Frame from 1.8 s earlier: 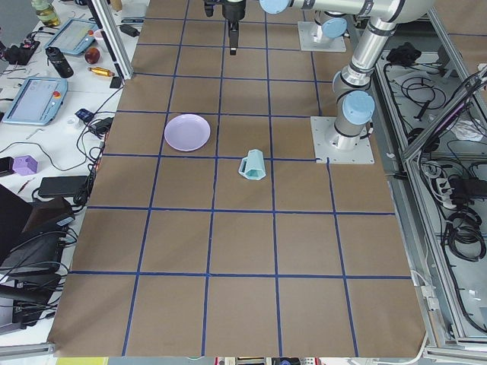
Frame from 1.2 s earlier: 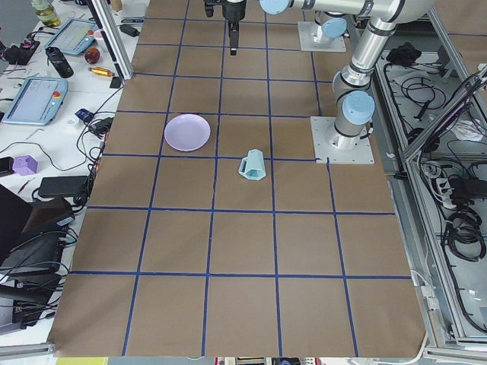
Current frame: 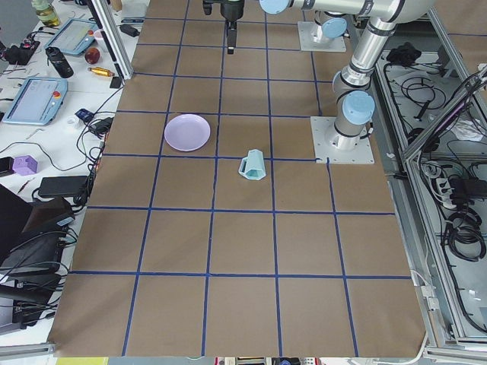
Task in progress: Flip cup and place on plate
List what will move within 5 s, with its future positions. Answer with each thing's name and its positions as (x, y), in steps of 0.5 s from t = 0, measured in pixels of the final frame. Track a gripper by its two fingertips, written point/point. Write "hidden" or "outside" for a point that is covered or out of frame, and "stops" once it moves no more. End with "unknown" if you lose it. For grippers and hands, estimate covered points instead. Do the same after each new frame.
black two-finger gripper: (231, 54)/(231, 47) (231, 61)/(231, 54) (233, 87)/(233, 79) (236, 123)/(236, 113) (240, 159)/(240, 148) (244, 172)/(244, 161) (249, 174)/(250, 161) (254, 176)/(255, 162) (254, 173)/(255, 164) (254, 169)/(254, 162) (253, 164)/(254, 157)

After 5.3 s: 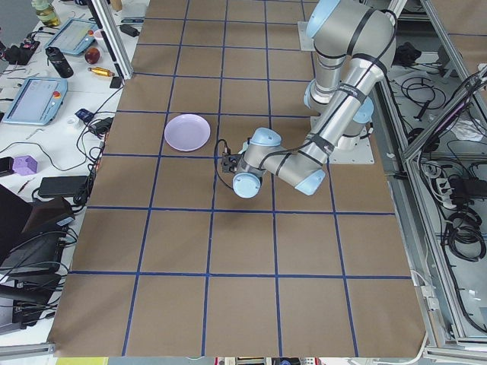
light blue faceted cup: (252, 154) (242, 141) (233, 128) (219, 120) (202, 118) (186, 117) (182, 122) (183, 125) stops
black two-finger gripper: (253, 161)/(253, 154) (242, 147)/(244, 140) (232, 132)/(235, 126) (218, 123)/(222, 118) (201, 117)/(205, 113) (185, 113)/(191, 109) (182, 117)/(187, 113) (183, 119)/(191, 115) (185, 115)/(195, 108) (186, 110)/(199, 100) (191, 102)/(204, 90)

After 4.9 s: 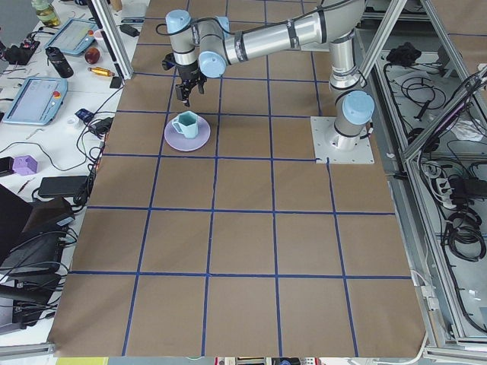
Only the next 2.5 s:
black two-finger gripper: (187, 106)/(202, 94) (204, 85)/(212, 75) (220, 66)/(222, 58) (227, 60)/(228, 52) (233, 55)/(233, 48) (232, 55)/(232, 48)

